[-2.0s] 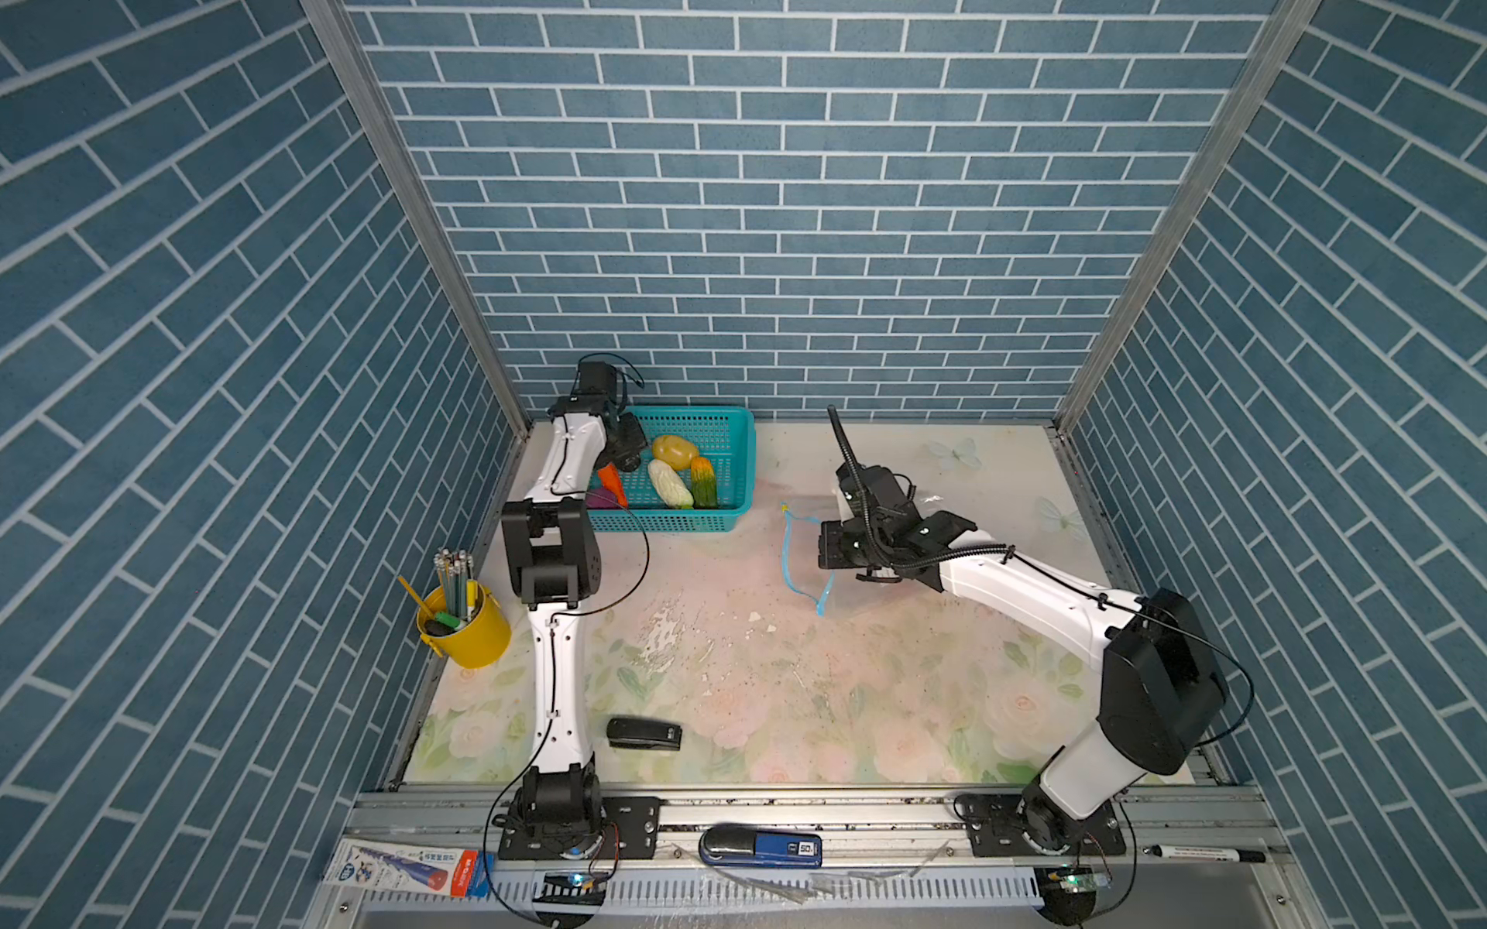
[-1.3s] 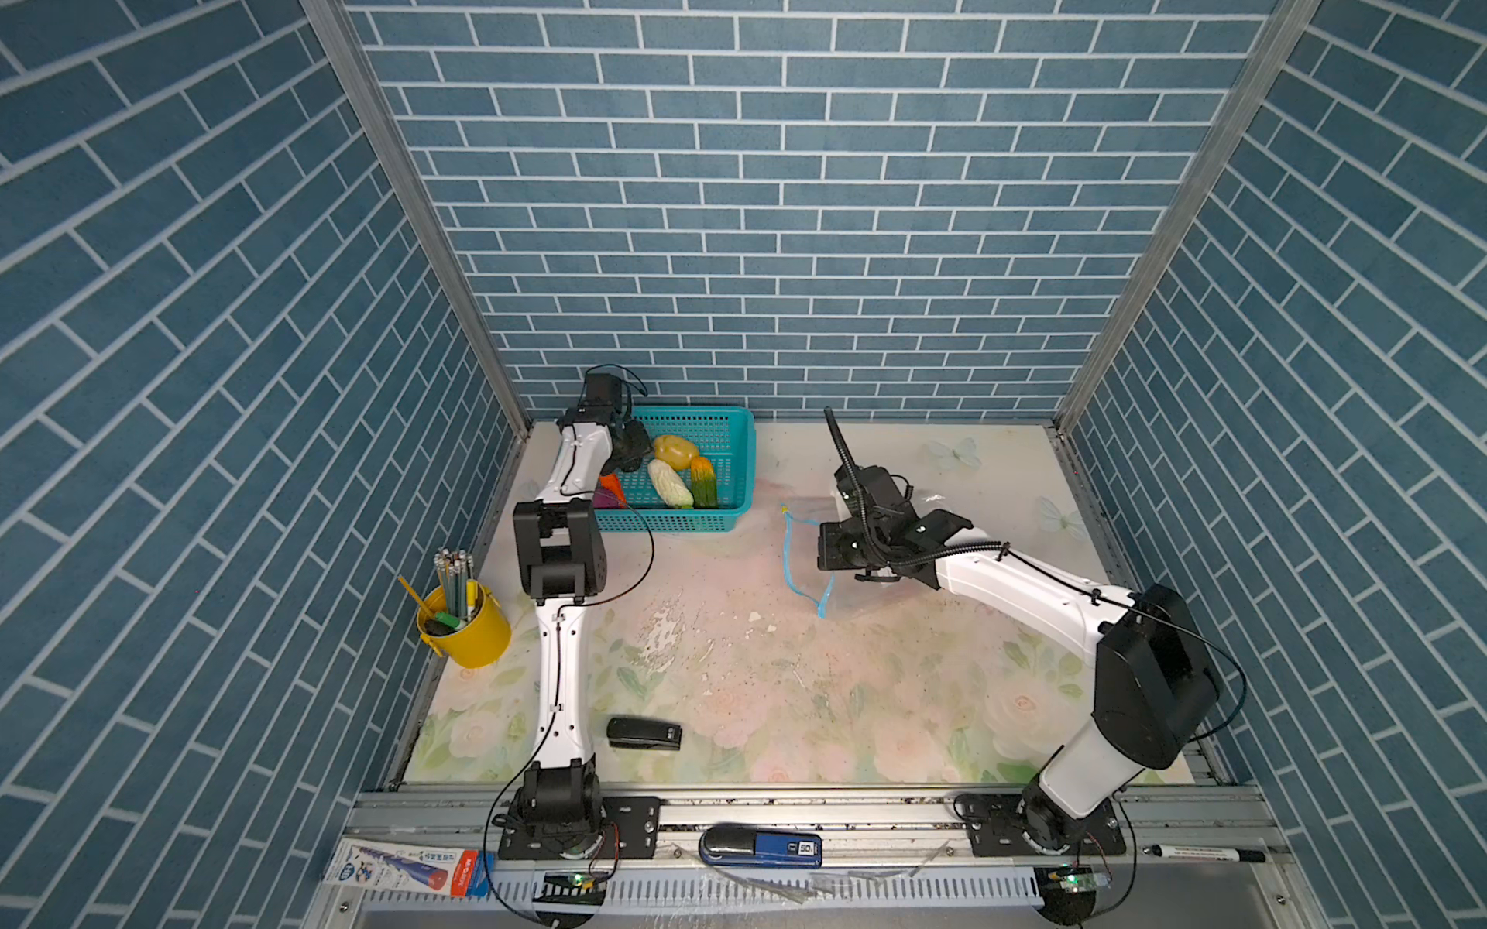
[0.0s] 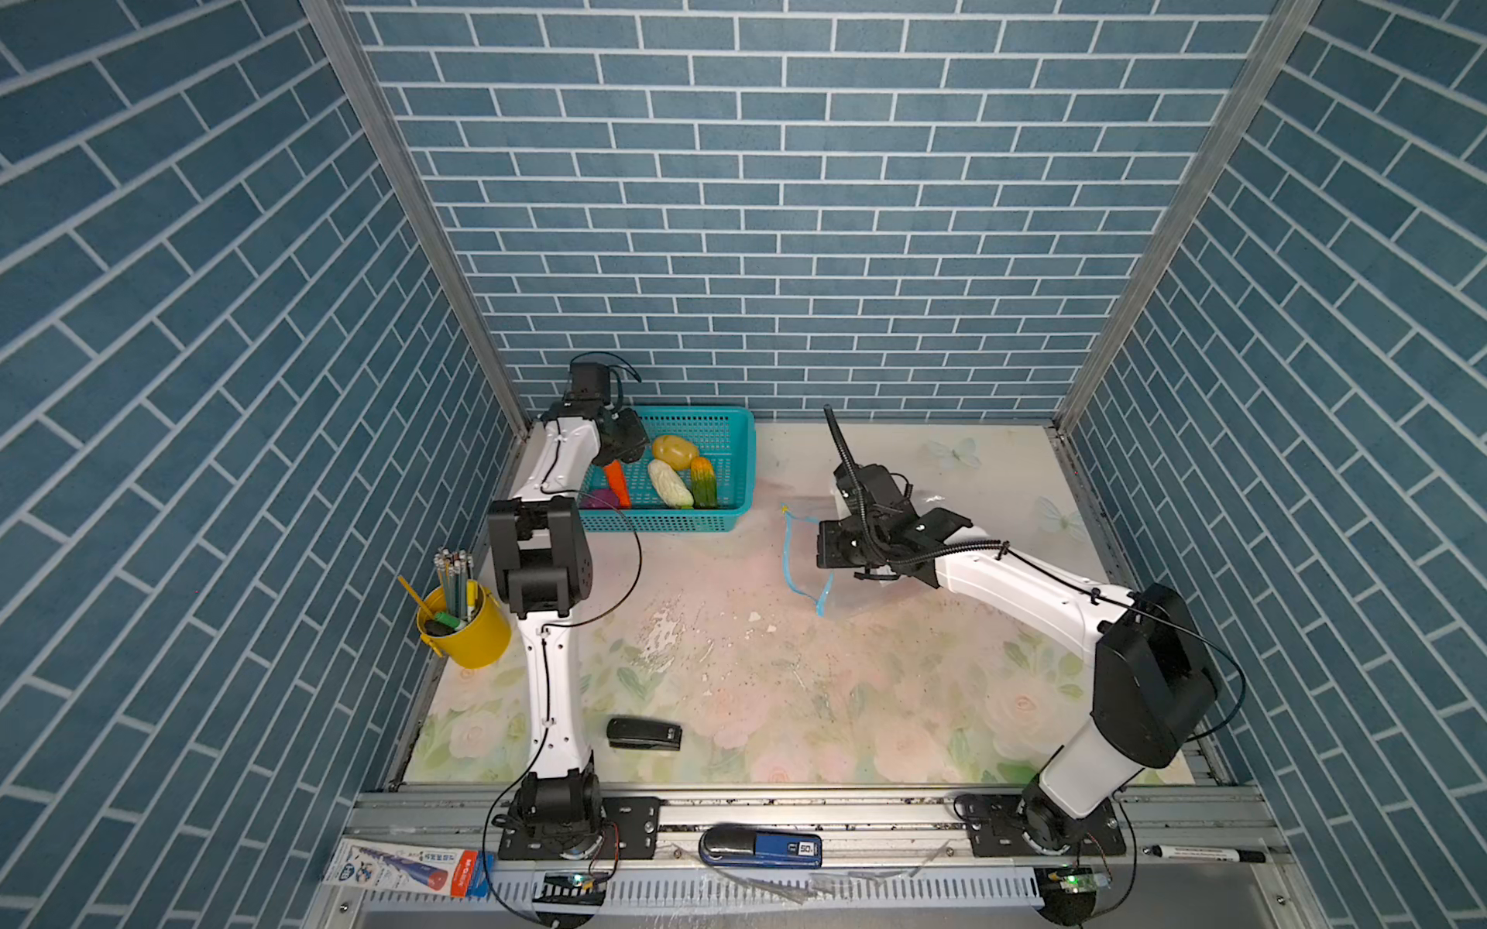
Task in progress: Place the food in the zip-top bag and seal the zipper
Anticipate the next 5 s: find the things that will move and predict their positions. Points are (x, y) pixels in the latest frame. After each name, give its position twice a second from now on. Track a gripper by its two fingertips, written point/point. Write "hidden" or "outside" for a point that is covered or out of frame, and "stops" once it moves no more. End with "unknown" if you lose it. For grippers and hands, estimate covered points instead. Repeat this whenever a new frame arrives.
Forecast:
dark round food item: (630, 451) (643, 468) (674, 495) (695, 530) (725, 539) (771, 548) (776, 550) (783, 550) (784, 552) (802, 554) (845, 556)
robot's left gripper: (619, 449)/(643, 436) (628, 471)/(653, 457) (662, 498)/(689, 486) (685, 531)/(713, 521) (717, 542)/(742, 532) (762, 553)/(787, 546) (767, 554)/(792, 547) (775, 555)/(800, 548) stops

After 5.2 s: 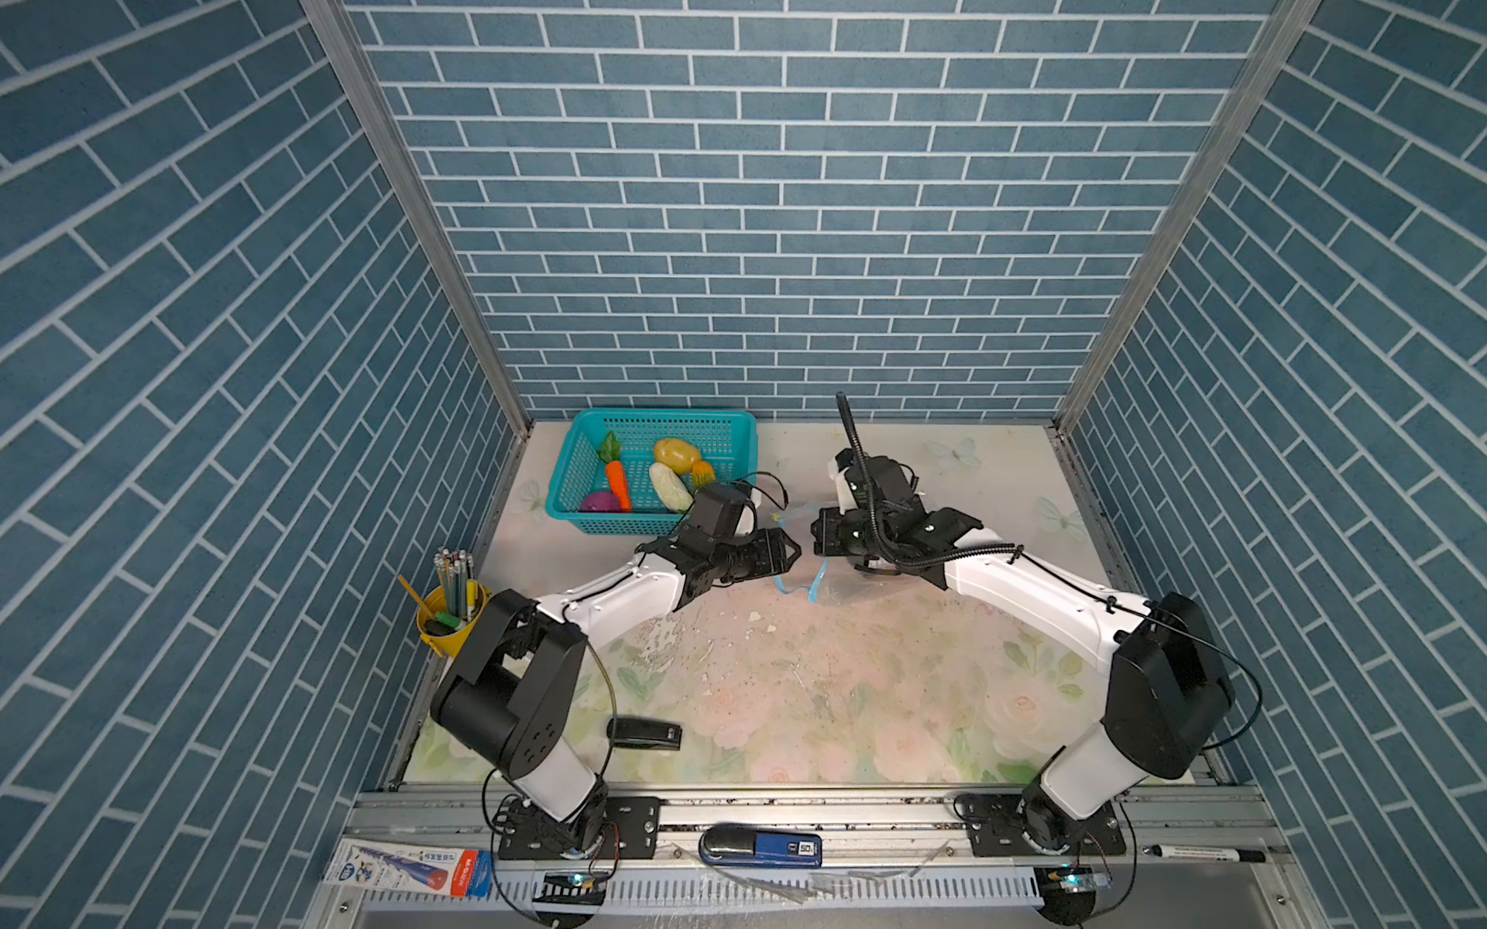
clear zip-top bag with blue zipper: (843, 546) (844, 543) (846, 541) (861, 529) (880, 514) (875, 519) (863, 523) (857, 525) stops
dark round food item: (862, 557) (865, 557) (867, 555) (882, 549) (901, 544) (897, 546) (888, 546) stops
red food item: (888, 562) (891, 559) (895, 557) (909, 552) (925, 548) (921, 549) (917, 551) stops
robot's left gripper: (771, 558)/(800, 551) (770, 575)/(790, 572) (784, 569)/(785, 569) (804, 536)/(805, 536) (833, 508)/(834, 508) (790, 516)/(815, 512) (692, 481)/(728, 475) (631, 479)/(661, 474) (612, 469)/(634, 464) (608, 475)/(629, 471) (606, 482)/(628, 475)
robot's right gripper: (813, 528)/(813, 528) (821, 519)/(822, 519) (827, 512)/(827, 512) (853, 502)/(853, 502) (886, 495)/(886, 495) (872, 501)/(872, 501) (851, 506)/(851, 506) (842, 505)/(842, 505) (839, 506)/(839, 506) stops

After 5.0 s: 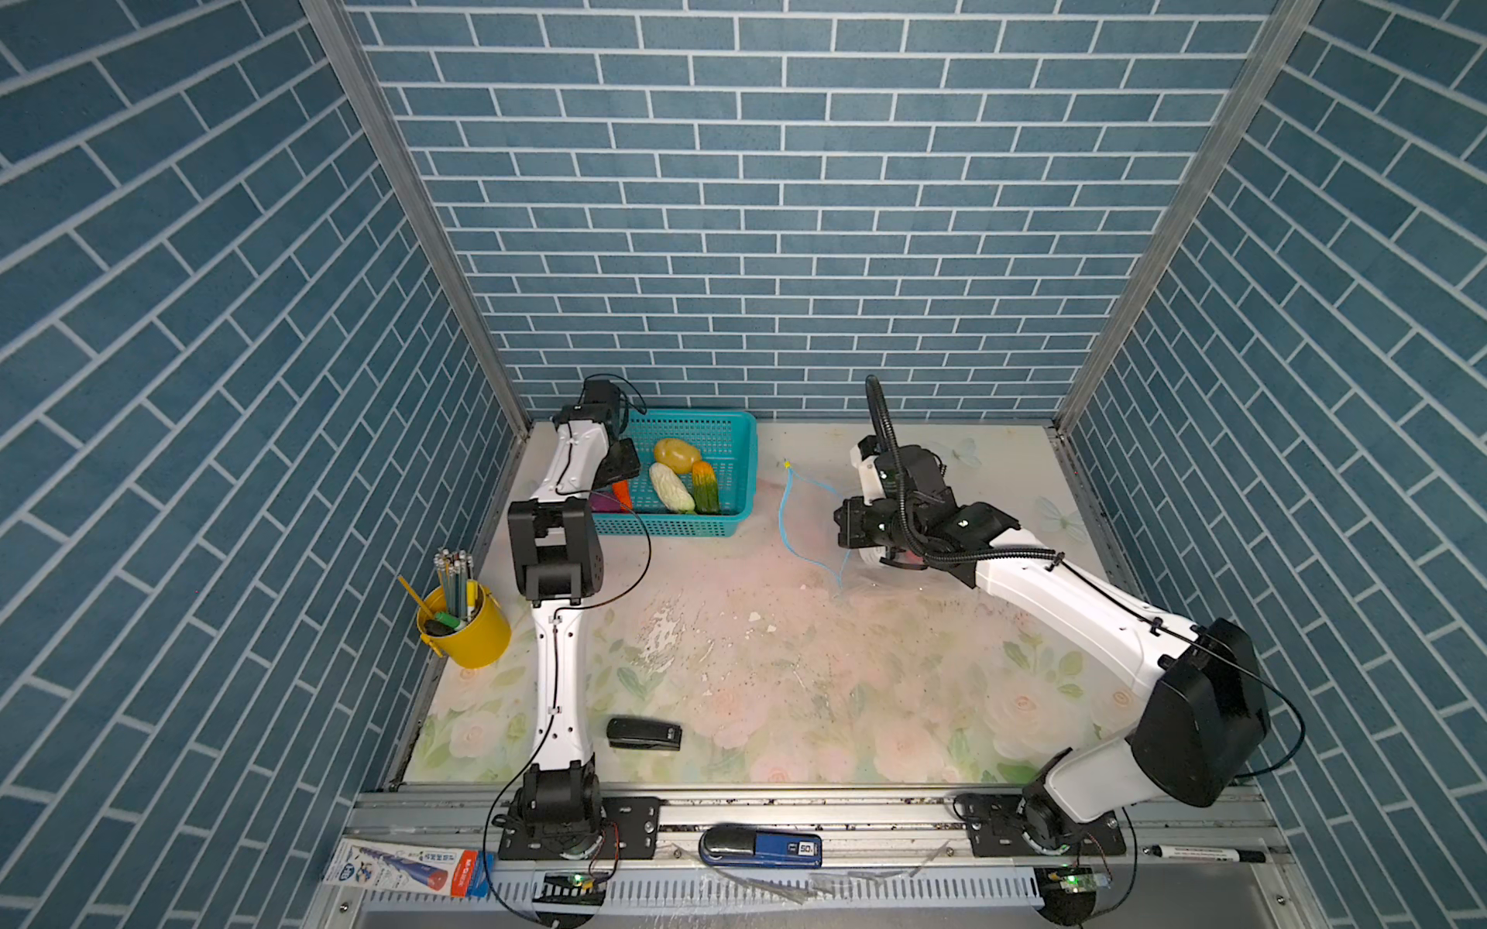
orange carrot with green leaves: (620, 478) (620, 478) (624, 475) (640, 463) (672, 450) (714, 445) (749, 446) (761, 454) (779, 468) (792, 483) (797, 488)
robot's left gripper: (606, 482)/(628, 475) (613, 481)/(629, 475) (616, 467)/(631, 461) (630, 457)/(646, 451) (666, 437)/(682, 432) (712, 437)/(729, 436) (748, 446)/(765, 449) (760, 453)/(776, 461) (780, 467)/(796, 476) (792, 481)/(807, 491) (797, 487)/(812, 496)

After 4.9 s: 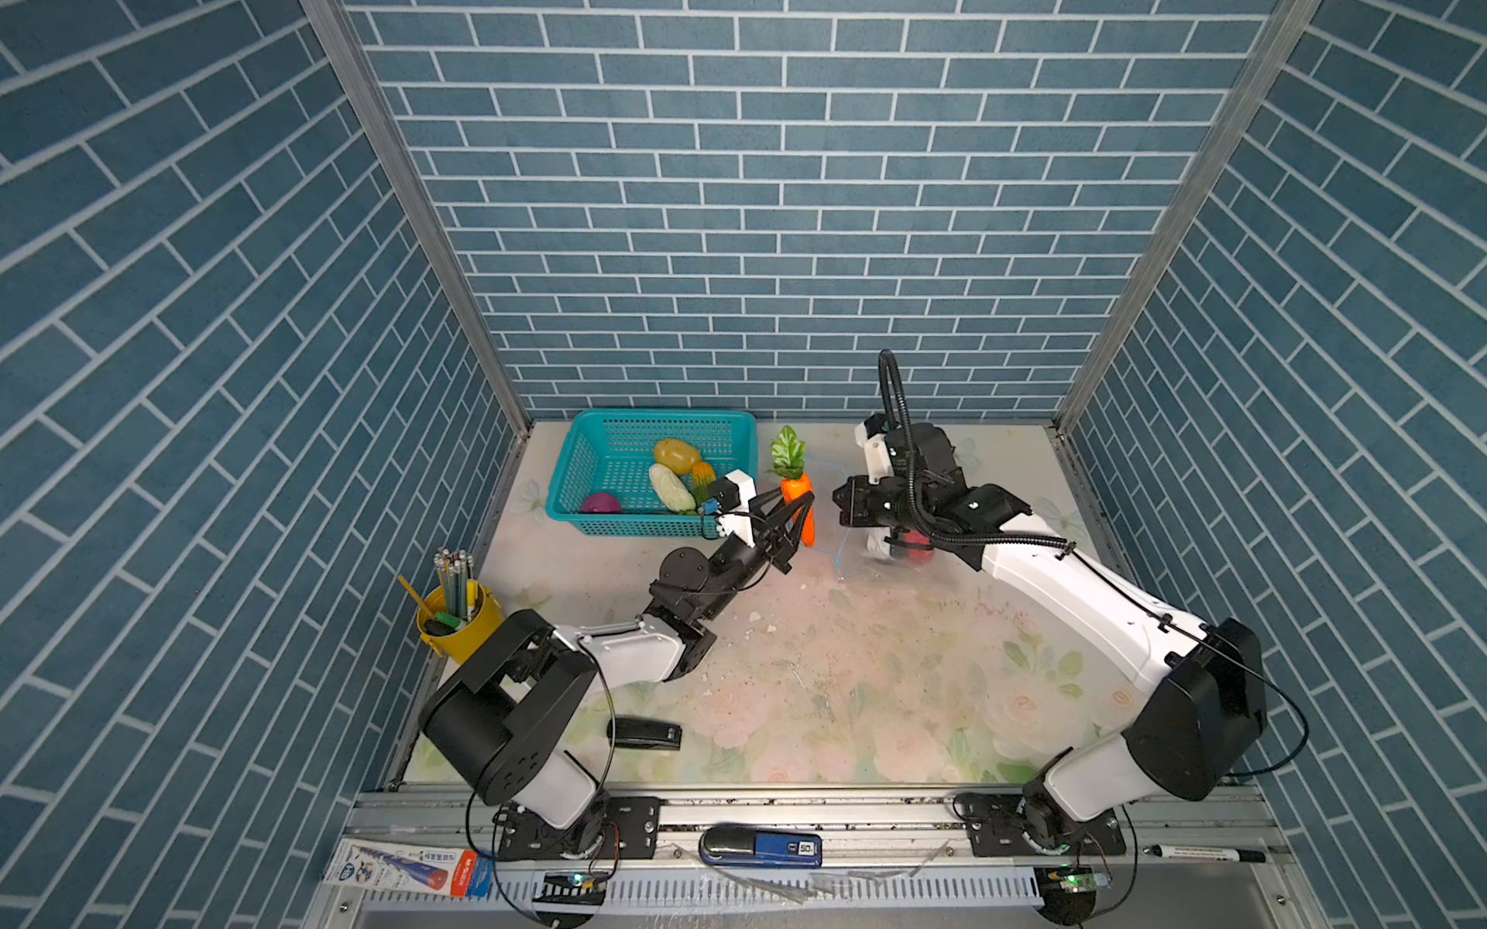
orange carrot with green leaves: (797, 488) (797, 490) (797, 492) (797, 492) (812, 528) (845, 536) stops
robot's left gripper: (797, 486)/(812, 496) (797, 490)/(812, 499) (798, 492)/(812, 501) (797, 491)/(813, 501) (793, 494)/(814, 507) (792, 494)/(815, 507) (778, 489)/(806, 497) (794, 520)/(813, 519) (790, 527)/(803, 524) (779, 535)/(792, 531) (796, 528)/(797, 528)

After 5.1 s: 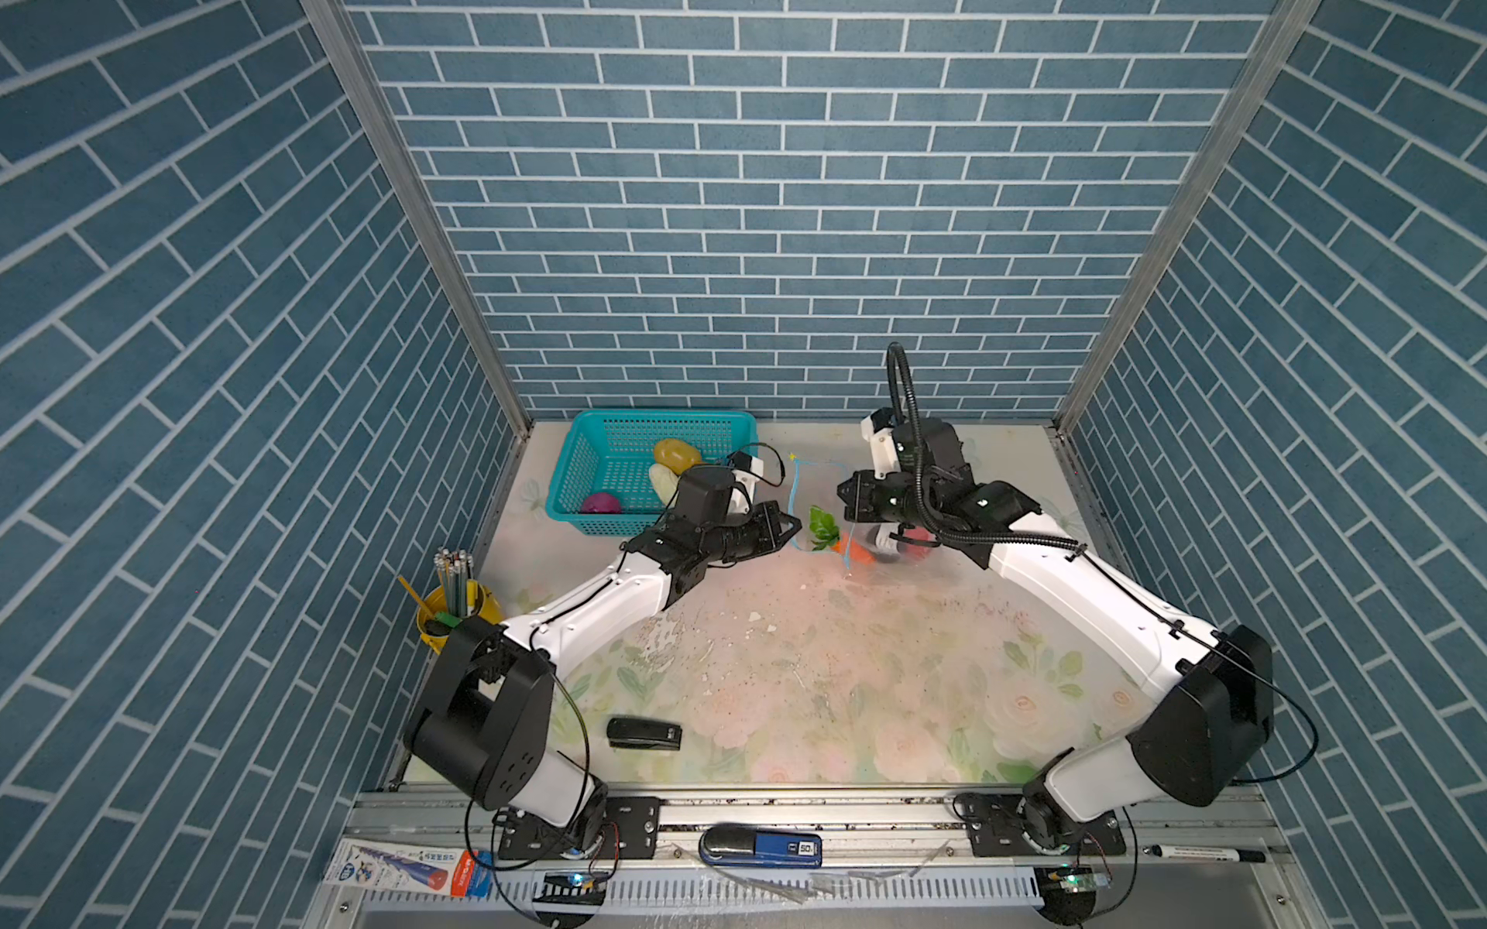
clear zip-top bag with blue zipper: (860, 520) (867, 504) (867, 497) (872, 501) (874, 518) (876, 509) (874, 504) (862, 504) (851, 504) (835, 507) (829, 511)
orange carrot with green leaves: (843, 541) (853, 525) (860, 541) (869, 543) (874, 555) (876, 549) (875, 551) (869, 553) (863, 554) (844, 557) (827, 555)
dark round food item: (888, 541) (878, 539) (848, 543) (854, 549) (850, 579) (858, 561) stops
red food item: (915, 543) (904, 536) (867, 548) (855, 552) (846, 560) (862, 538) stops
robot's left gripper: (800, 525)/(800, 525) (827, 502)/(828, 502) (847, 484)/(847, 484) (864, 478)/(865, 477) (889, 472)/(890, 471) (847, 484)/(848, 484) (840, 482)/(854, 479) (730, 473)/(762, 468) (648, 486)/(683, 480) (626, 498)/(660, 490) (730, 479)/(760, 474)
robot's right gripper: (840, 490)/(840, 490) (875, 469)/(875, 469) (896, 456)/(896, 456) (899, 446)/(899, 446) (894, 447)/(894, 447) (912, 451)/(913, 451) (906, 460)/(906, 460) (885, 467)/(885, 467) (872, 468)/(872, 468) (822, 473)/(822, 473) (815, 473)/(815, 473)

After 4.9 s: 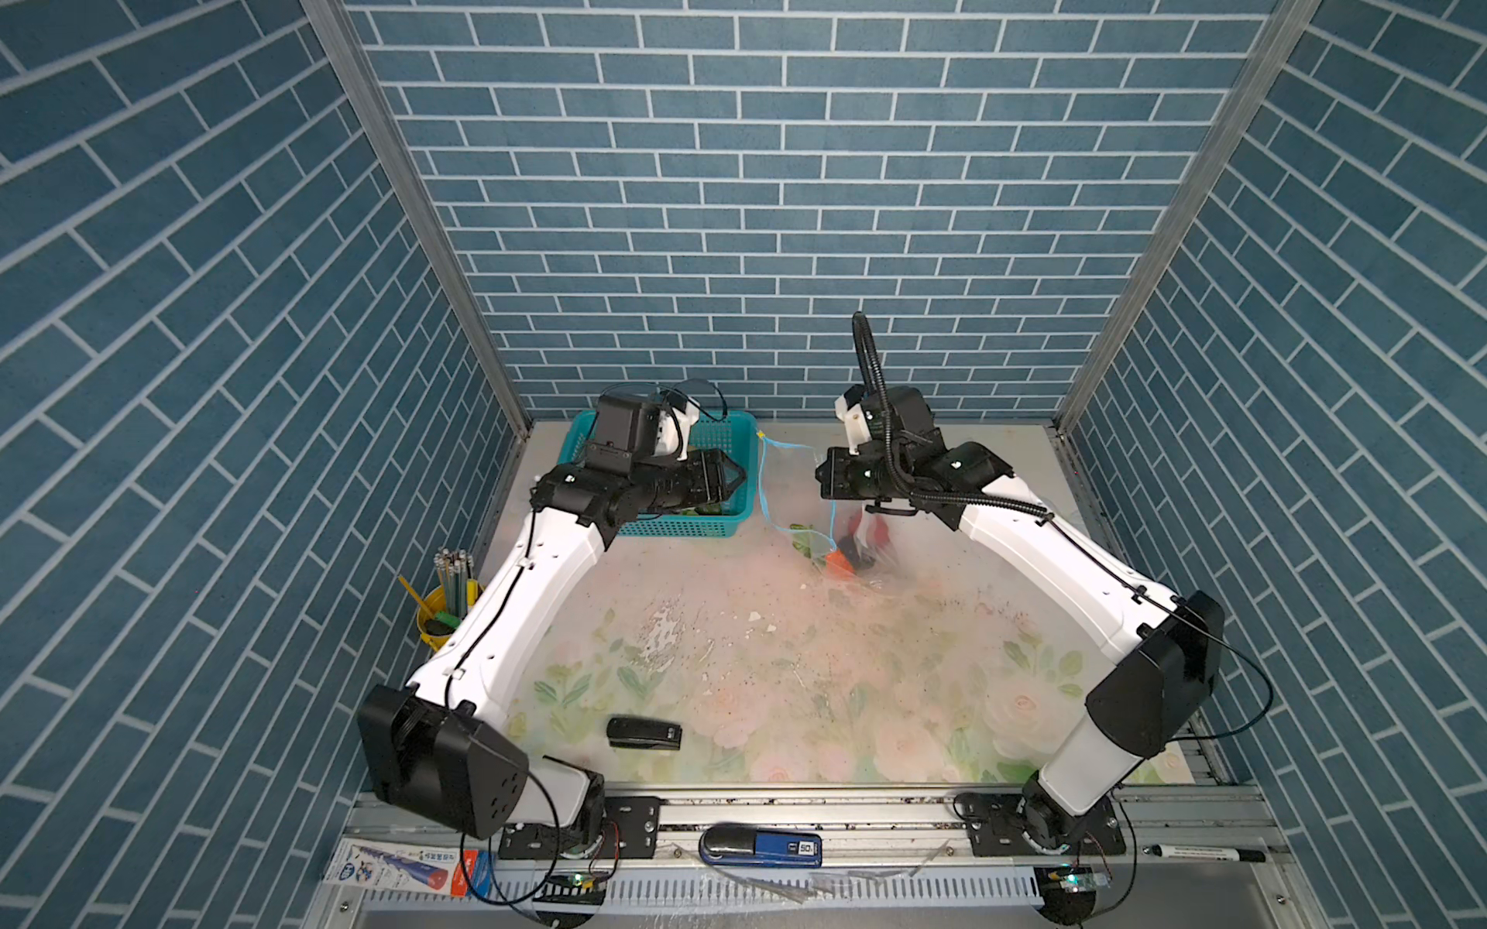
clear zip-top bag with blue zipper: (829, 511) (829, 511) (829, 511) (829, 511) (830, 511) (831, 511) (857, 508) (913, 517) (950, 530) (939, 536) (927, 543)
orange carrot with green leaves: (827, 555) (827, 553) (825, 552) (828, 550) (830, 550) (831, 550) (854, 552) (909, 561) (951, 568) (936, 571) (921, 575)
dark round food item: (853, 550) (853, 550) (853, 550) (855, 550) (855, 550) (855, 550) (874, 563) (927, 583) (982, 590) (974, 589) (965, 588)
red food item: (869, 530) (869, 530) (869, 530) (869, 530) (868, 529) (867, 528) (881, 540) (933, 559) (981, 558) stops
robot's left gripper: (712, 481)/(743, 474) (760, 502)/(778, 498) (771, 502)/(772, 502) (772, 503)/(773, 502) (773, 502)/(774, 501) (775, 500)/(776, 500) (810, 493)/(811, 493) (897, 478)/(898, 478) (855, 520)/(869, 516) (791, 495)/(812, 488) (670, 498)/(701, 492)
robot's right gripper: (816, 475)/(816, 475) (816, 473)/(816, 473) (819, 477)/(819, 477) (819, 480)/(837, 479) (822, 480)/(830, 479) (828, 476)/(828, 476) (879, 457)/(880, 457) (964, 458)/(964, 458) (920, 484)/(920, 484) (880, 486)/(880, 486) (866, 487)/(866, 487)

